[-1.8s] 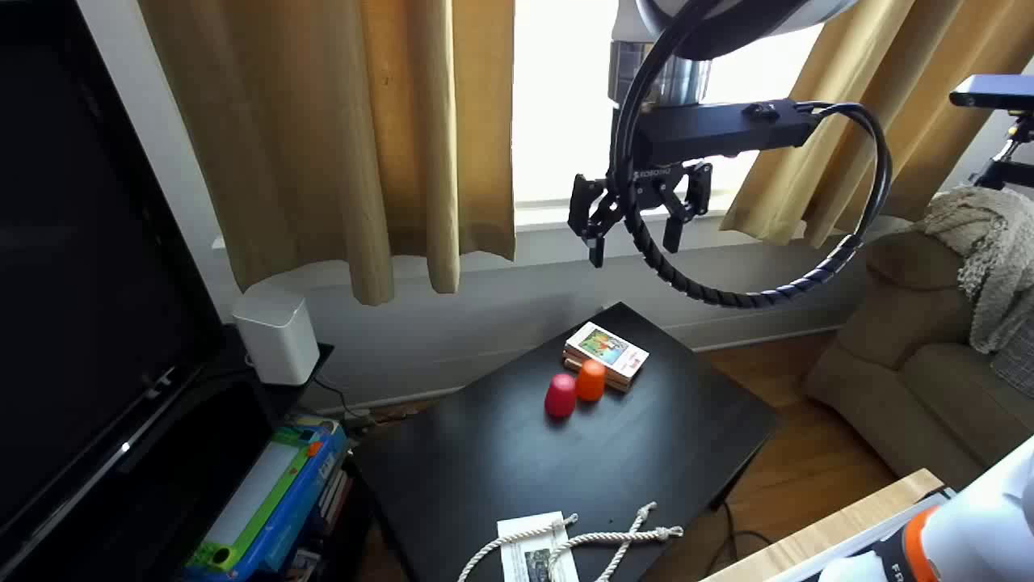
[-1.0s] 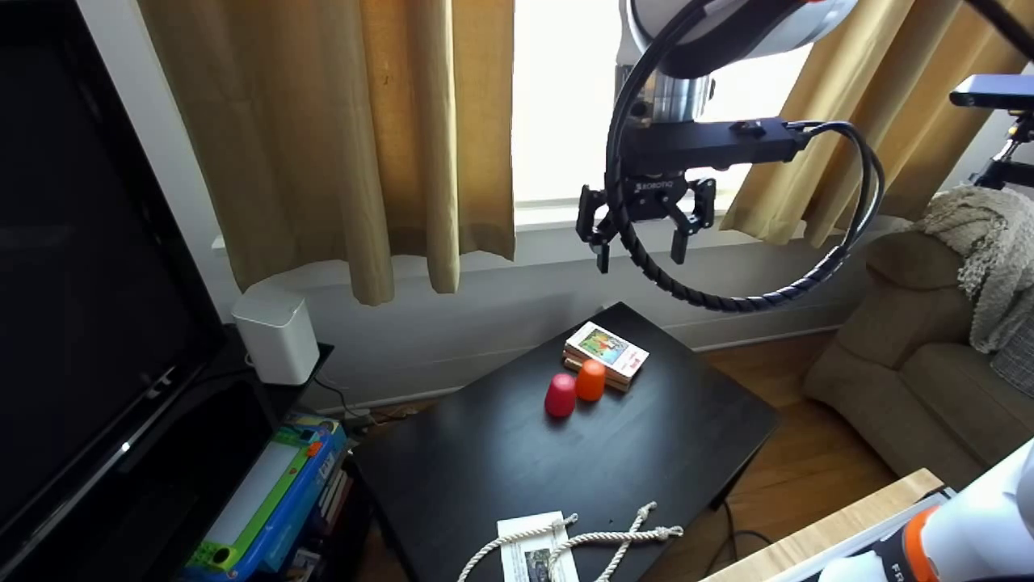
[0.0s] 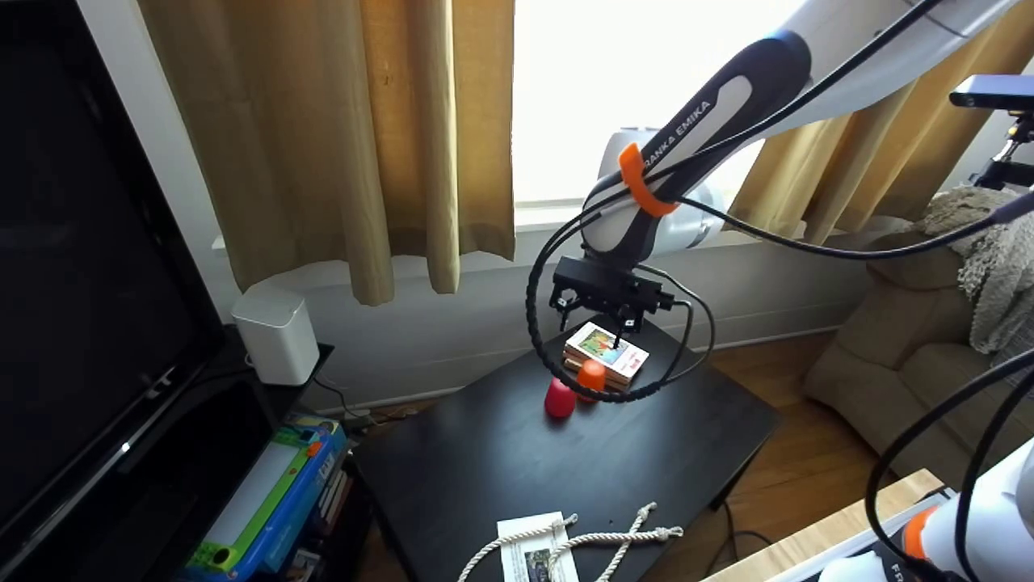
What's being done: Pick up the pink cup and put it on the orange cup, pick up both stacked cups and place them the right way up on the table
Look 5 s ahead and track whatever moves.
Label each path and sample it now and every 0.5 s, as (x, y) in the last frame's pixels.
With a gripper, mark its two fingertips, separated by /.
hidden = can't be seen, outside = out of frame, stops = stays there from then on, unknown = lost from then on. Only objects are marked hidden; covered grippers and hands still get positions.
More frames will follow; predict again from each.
pink cup: (561, 396) (561, 396) (561, 396) (561, 396) (561, 396) (561, 394) (562, 392) (557, 375) (567, 350) (586, 347) (593, 358)
gripper: (614, 345)/(566, 330) (610, 357)/(563, 341) (618, 362)/(578, 346) (593, 383)/(559, 365) (576, 386)/(545, 368) (574, 391)/(543, 372) (571, 394)/(550, 381) (572, 382)/(552, 368) (578, 344)/(559, 328) (600, 350)/(580, 334) (605, 361)/(585, 346)

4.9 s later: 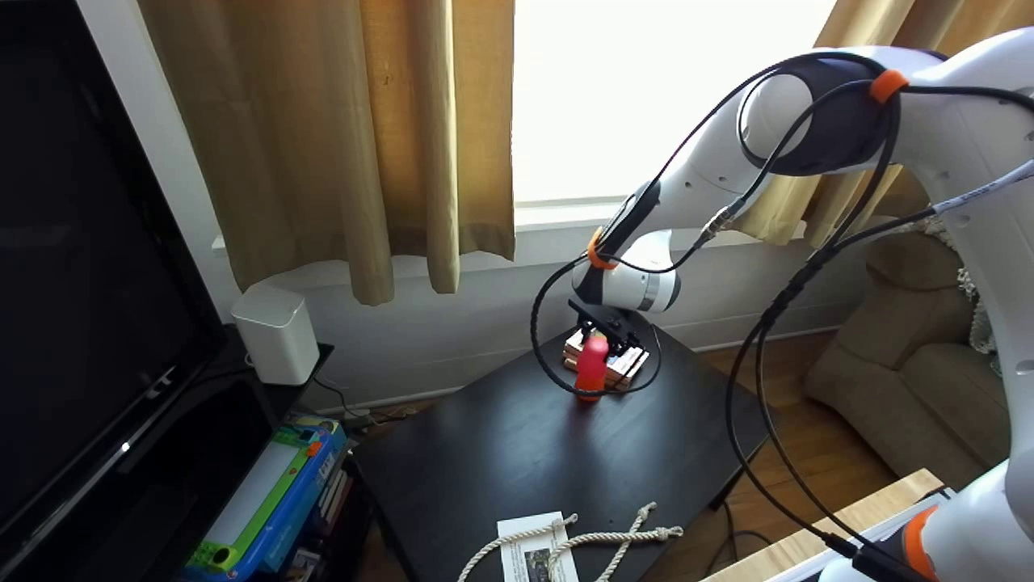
pink cup: (593, 357) (596, 365) (589, 376) (582, 386) (582, 386) (582, 386) (582, 386) (582, 385) (583, 384) (576, 382) (562, 380)
orange cup: (591, 380) (591, 378) (586, 386) (580, 393) (580, 393) (580, 393) (580, 393) (581, 392) (581, 391) (574, 389) (561, 385)
gripper: (605, 360)/(585, 345) (608, 367)/(588, 351) (603, 377)/(584, 361) (595, 385)/(572, 365) (594, 371)/(565, 349) (603, 363)/(575, 341) (613, 370)/(584, 350) (614, 385)/(584, 366) (604, 392)/(576, 371) (589, 393)/(569, 375) (573, 385)/(554, 369)

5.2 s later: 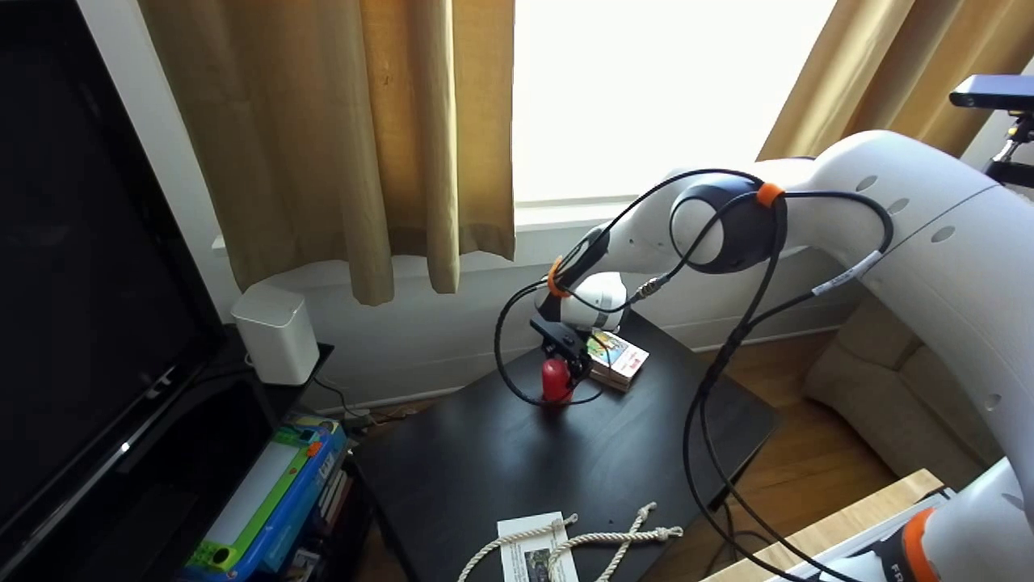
pink cup: (556, 380) (563, 379) (569, 387) (558, 402) (559, 401) (558, 396) (553, 391) (547, 387) (545, 385) stops
gripper: (569, 386)/(550, 370) (577, 379)/(556, 365) (584, 383)/(563, 368) (589, 387)/(563, 369) (594, 388)/(568, 369) (603, 391)/(580, 369) (599, 397)/(581, 373) (590, 395)/(578, 370) (578, 393)/(567, 368) (568, 394)/(558, 372) (560, 394)/(555, 383)

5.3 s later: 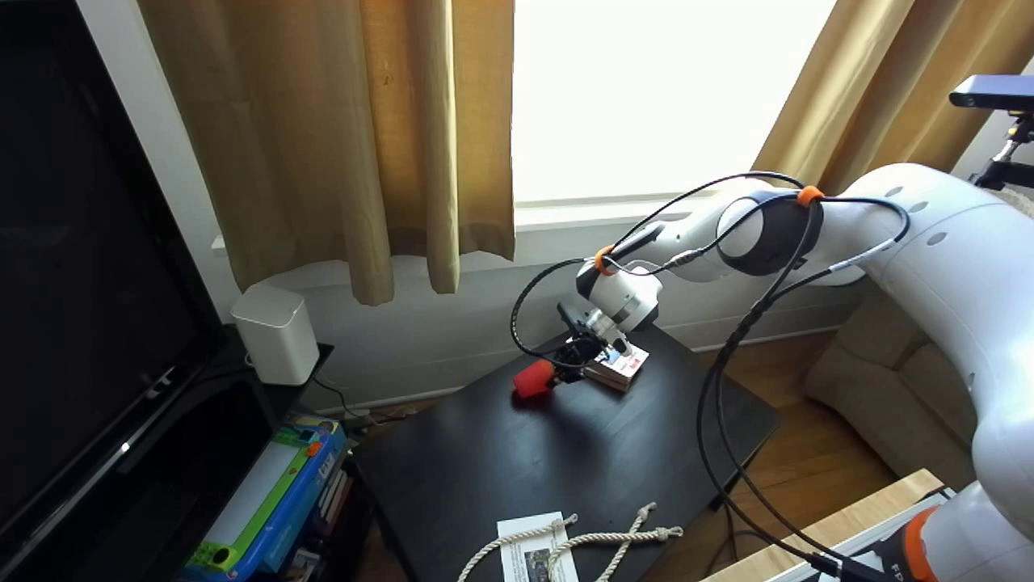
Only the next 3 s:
pink cup: (533, 382) (523, 386) (543, 386) (562, 385) (575, 383) stops
orange cup: (540, 377) (528, 382) (546, 382) (564, 380) (576, 378) stops
gripper: (550, 389)/(549, 386) (541, 393)/(540, 391) (558, 391)/(556, 389) (582, 377)/(580, 375) (593, 380)/(580, 368) (601, 372)/(577, 350) (607, 349)/(573, 331)

